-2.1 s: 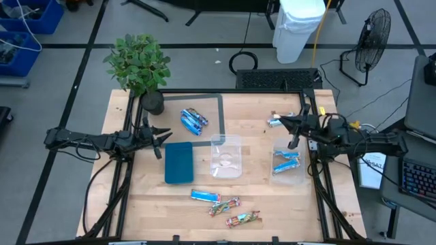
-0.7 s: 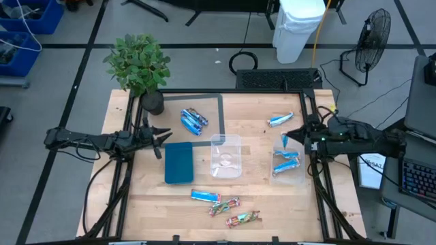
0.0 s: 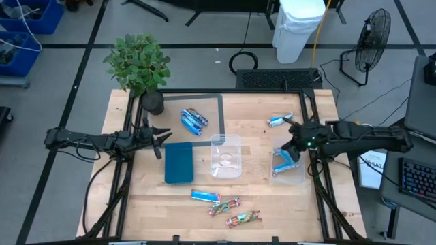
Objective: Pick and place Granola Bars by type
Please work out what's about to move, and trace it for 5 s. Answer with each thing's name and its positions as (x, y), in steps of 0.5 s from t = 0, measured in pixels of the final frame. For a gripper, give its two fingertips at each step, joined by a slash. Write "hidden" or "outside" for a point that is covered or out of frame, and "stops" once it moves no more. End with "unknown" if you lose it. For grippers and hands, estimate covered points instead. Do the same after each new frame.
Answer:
robot's right gripper: (282, 148)/(282, 148) (283, 150)/(283, 150) (283, 150)/(283, 150) (283, 150)/(283, 150) (280, 150)/(282, 147) (263, 128)/(266, 123) (264, 119)/(267, 113) (267, 115)/(270, 110) (276, 100)/(281, 96) (284, 100)/(289, 97) (272, 116)/(275, 112)

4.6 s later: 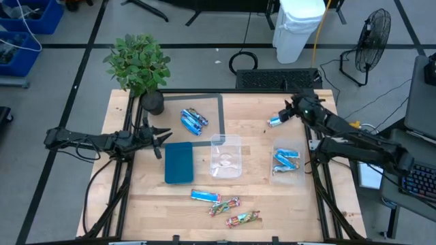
blue granola bar: (280, 120) (280, 120) (280, 120) hidden hidden hidden hidden (279, 122) (279, 122) (277, 122) (270, 120)
robot's right gripper: (285, 101)/(291, 98) (272, 119)/(276, 115) (270, 120)/(273, 116) (272, 121)/(276, 118) (273, 125)/(276, 121) (274, 124)/(276, 122) (274, 122)/(274, 122) (275, 129)/(277, 125) (277, 127)/(281, 121) (275, 128)/(278, 123) (274, 125)/(275, 124)

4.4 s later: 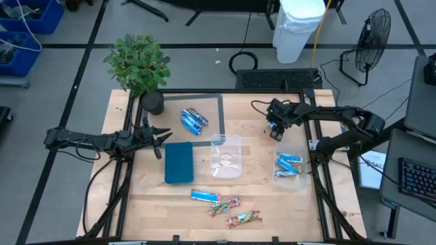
blue granola bar: (278, 122) (271, 120) (264, 119) (258, 118) (245, 122) (254, 121) (267, 115) (274, 110) (279, 108) (278, 117) (283, 130)
robot's right gripper: (275, 128)/(278, 123) (274, 126)/(276, 123) (271, 125)/(271, 125) (255, 119)/(255, 119) (244, 127)/(244, 127) (251, 126)/(251, 126) (266, 120)/(266, 120) (272, 114)/(272, 114) (278, 111)/(278, 111) (280, 111)/(280, 111) (279, 134)/(279, 134)

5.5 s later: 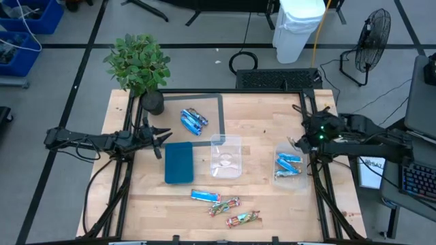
blue granola bar: (293, 144) hidden hidden (288, 165) (289, 174) (288, 177) (288, 181) stops
robot's right gripper: (295, 146)/(295, 146) (291, 157)/(291, 157) (288, 164)/(288, 164) (286, 172)/(286, 172) (288, 179)/(288, 179) (285, 180)/(285, 180) (283, 180)/(286, 176) (280, 168)/(282, 164) (277, 133)/(280, 128) (274, 130)/(276, 125) (271, 135)/(272, 130)

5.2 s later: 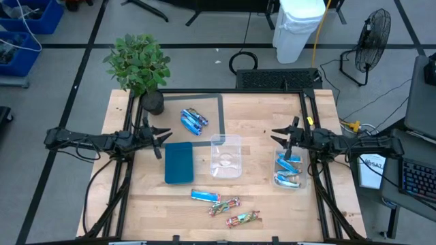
red and green granola bar: (243, 218) (243, 218) (243, 218) (243, 218) (243, 219) (243, 221) (243, 223) (242, 223) (239, 212) (236, 193) (235, 169)
robot's right gripper: (271, 136)/(272, 131) (271, 136)/(272, 132) (271, 162)/(269, 157) (262, 185)/(260, 180) (260, 211)/(258, 206) (258, 220)/(254, 212) (255, 219)/(251, 211) (253, 213)/(253, 212) (251, 204)/(251, 204) (250, 181)/(250, 181) (250, 159)/(250, 159)

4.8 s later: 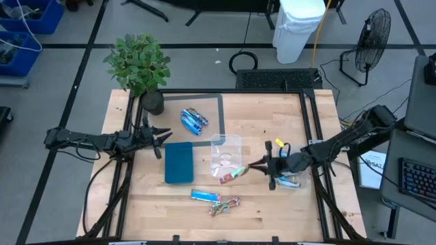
red and green granola bar: (234, 174) (236, 161) (236, 150) (236, 138) (235, 131) (231, 138) (228, 144) (226, 147) stops
robot's right gripper: (248, 166)/(248, 166) (252, 152)/(252, 152) (251, 141)/(251, 141) (249, 133)/(249, 133) (248, 127)/(248, 127) (244, 132)/(244, 132) (240, 141)/(240, 141) (239, 141)/(239, 141) (235, 142)/(236, 137) (238, 174)/(235, 167) (239, 196)/(236, 188)

